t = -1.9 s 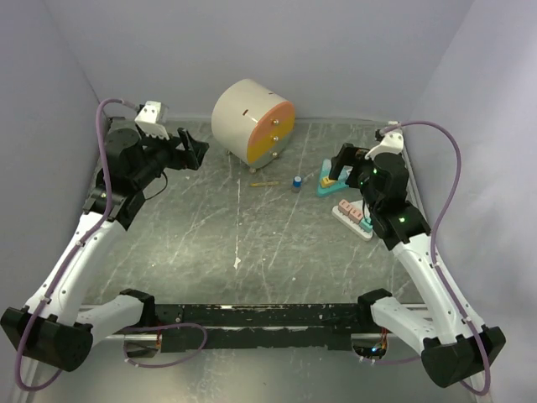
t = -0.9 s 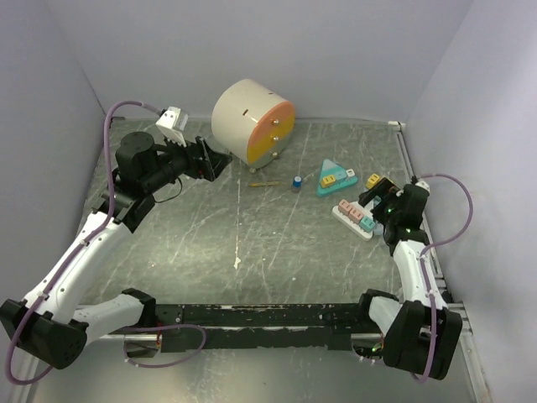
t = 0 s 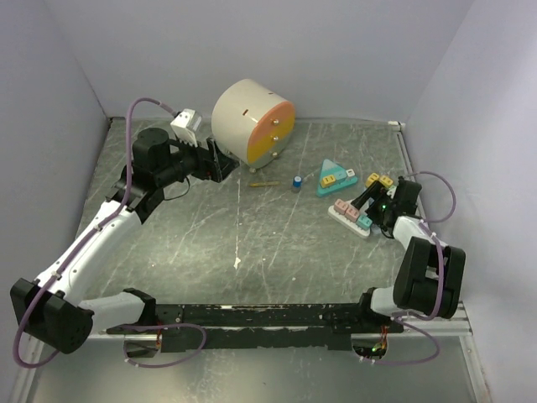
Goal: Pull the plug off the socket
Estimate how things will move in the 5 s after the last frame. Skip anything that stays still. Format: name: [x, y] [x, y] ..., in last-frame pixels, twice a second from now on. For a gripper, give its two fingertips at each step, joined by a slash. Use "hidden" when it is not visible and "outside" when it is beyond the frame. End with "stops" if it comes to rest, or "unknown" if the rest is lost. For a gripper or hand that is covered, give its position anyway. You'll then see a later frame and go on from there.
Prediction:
white triangular power strip: [352, 216] [302, 228] [293, 229] [288, 231] [286, 232] [285, 231] [282, 230] [277, 228] [268, 224] [262, 220] [259, 217]
pink plug: [341, 206] [288, 226] [280, 231] [279, 238] hidden hidden hidden hidden hidden hidden hidden
pink plug: [352, 213] [302, 229] [294, 232] [291, 233] [291, 234] [291, 234] hidden hidden hidden hidden hidden
teal plug: [364, 222] [316, 233] [308, 234] [303, 227] [302, 226] [302, 226] hidden hidden [282, 206] hidden hidden
robot's left gripper: [218, 156]/[238, 163] [227, 160]/[246, 165] [251, 207]/[269, 212] [265, 233]/[281, 246] [271, 233]/[289, 250] [270, 231]/[285, 245] [271, 238]/[277, 243] [269, 234]/[275, 238] [264, 230]/[270, 234] [262, 227]/[269, 231] [260, 225]/[266, 229]
robot's right gripper: [352, 202]/[370, 217] [294, 219]/[315, 226] [287, 220]/[308, 222] [259, 211]/[276, 209] [307, 207]/[324, 211] [297, 220]/[312, 222] [292, 226]/[306, 228] [290, 226]/[304, 228] [281, 220]/[295, 223] [271, 220]/[282, 223] [269, 218]/[278, 222]

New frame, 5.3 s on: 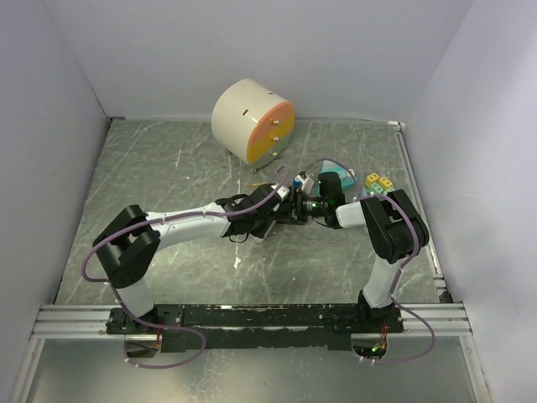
pink plug: hidden hidden hidden [198, 173] [177, 154] [180, 151] [181, 153] hidden [181, 153] stops
robot's left gripper: [259, 225]/[266, 230] [263, 223]/[269, 226] [259, 205]/[265, 209] [194, 176]/[198, 173] [181, 155]/[184, 151] [182, 149]/[186, 145] [175, 156]/[188, 146] [174, 146]/[191, 134] [225, 205]/[244, 201] [257, 212]/[276, 220] [257, 209]/[274, 217]
robot's right gripper: [269, 218]/[277, 222] [267, 217]/[276, 220] [266, 214]/[275, 216] [266, 214]/[276, 215] [266, 214]/[277, 215] [266, 214]/[276, 215] [264, 214]/[275, 214] [264, 213]/[276, 214] [276, 213]/[292, 215] [275, 194]/[288, 197] [274, 200]/[285, 202]

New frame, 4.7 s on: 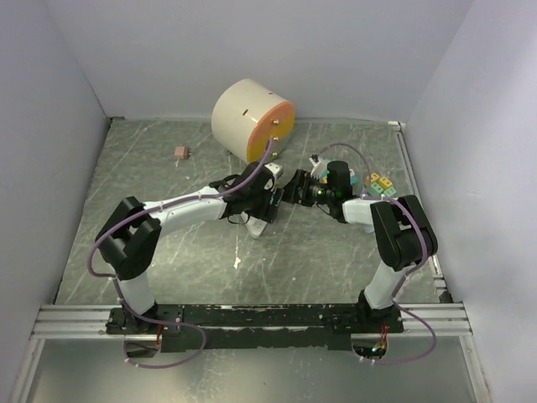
robot's left gripper: [258, 209]/[276, 217] [260, 208]/[271, 214] [261, 211]/[267, 214] [260, 212]/[266, 215] [273, 199]/[279, 204] [221, 187]/[227, 188] [176, 173]/[179, 169] [179, 167]/[181, 162] [180, 168]/[183, 162] [169, 169]/[179, 155] [176, 154]/[190, 143]
robot's right gripper: [274, 195]/[286, 198] [273, 202]/[284, 205] [273, 198]/[284, 203] [268, 201]/[277, 205] [264, 195]/[273, 199] stops

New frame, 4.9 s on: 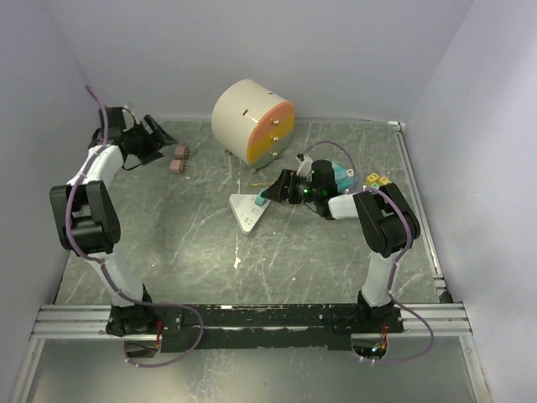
white triangular power strip: [248, 211] [250, 216] [250, 216] [250, 216] [249, 216] [251, 216] [254, 216] [258, 216] [262, 218] stops
teal plug: [262, 197] [263, 206] hidden hidden hidden hidden hidden hidden hidden hidden [273, 199]
robot's left gripper: [165, 155]/[178, 143] [233, 194]/[251, 194] [266, 201]/[282, 212] [262, 196]/[277, 207] [257, 200]/[266, 206] [262, 204]/[268, 208] [263, 203]/[269, 205] [267, 201]/[272, 203] [271, 203]/[277, 205] [271, 205]/[276, 208] [270, 201]/[275, 204]
robot's right gripper: [262, 195]/[276, 197] [269, 204]/[284, 204] [284, 211]/[298, 214] [284, 210]/[298, 213] [283, 208]/[295, 211] [273, 210]/[284, 212] [272, 212]/[281, 214] [273, 214]/[281, 217] [275, 208]/[281, 211] [276, 210]/[278, 212] [275, 214]/[278, 216]

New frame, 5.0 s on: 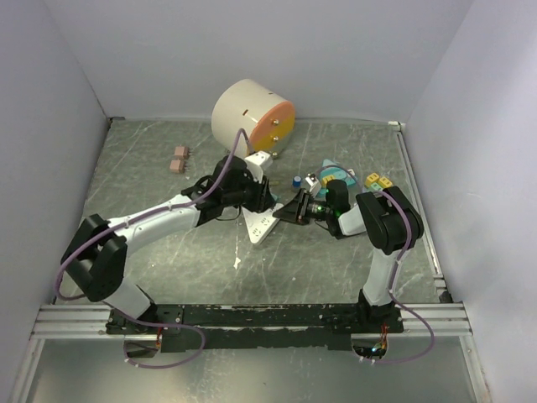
white triangular power strip: [261, 220] [261, 220] [262, 219] [262, 219] [262, 219] [262, 219] [274, 219] [307, 220] [336, 221] [364, 222] [356, 219]
teal plug: [273, 199] [188, 179] [175, 177] stops
robot's left gripper: [269, 200]/[274, 203] [189, 182]/[193, 179] [177, 178]/[180, 174] [177, 182]/[180, 177] [171, 184]/[183, 169] [151, 164]/[168, 150] [167, 151]/[186, 142] [191, 152]/[210, 147] [195, 150]/[215, 147] [193, 150]/[213, 147] [189, 152]/[208, 147]
robot's right gripper: [275, 214]/[277, 216] [275, 214]/[278, 216] [276, 213]/[279, 215] [276, 212]/[279, 214] [275, 212]/[278, 214] [275, 212]/[278, 214] [279, 214]/[283, 216] [315, 220]/[319, 224] [357, 220]/[362, 228] [374, 222]/[378, 230] [362, 224]/[366, 236]

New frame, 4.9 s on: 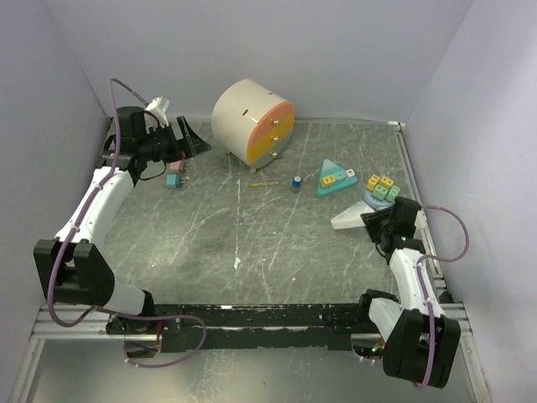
white triangular power strip: [356, 217] [357, 224] [357, 229] stops
teal triangular power strip with plugs: [335, 178] [335, 178] [335, 178] [335, 178] [317, 186] [291, 198] [269, 214] [267, 218] [267, 219] [266, 221] [260, 216]
small blue-capped bottle: [297, 184] [297, 184] [297, 184] [297, 184] [292, 183] [281, 181] [277, 180] stops
robot's left gripper: [191, 152]/[209, 147] [190, 153]/[208, 147] [189, 154]/[207, 148] [191, 157]/[209, 151] [193, 157]/[210, 151] [198, 158]/[214, 153] [214, 165]/[231, 163] [242, 201]/[261, 207] [255, 216]/[273, 233] [254, 225]/[263, 234] [251, 223]/[257, 226]
robot's right gripper: [364, 219]/[367, 227] [356, 230]/[370, 255] [335, 168]/[353, 184] [336, 154]/[353, 165] [316, 171]/[330, 176] [289, 188]/[302, 190] [262, 207]/[274, 204] [286, 195]/[302, 196] [288, 200]/[301, 203] [286, 201]/[299, 204] [285, 205]/[298, 208]

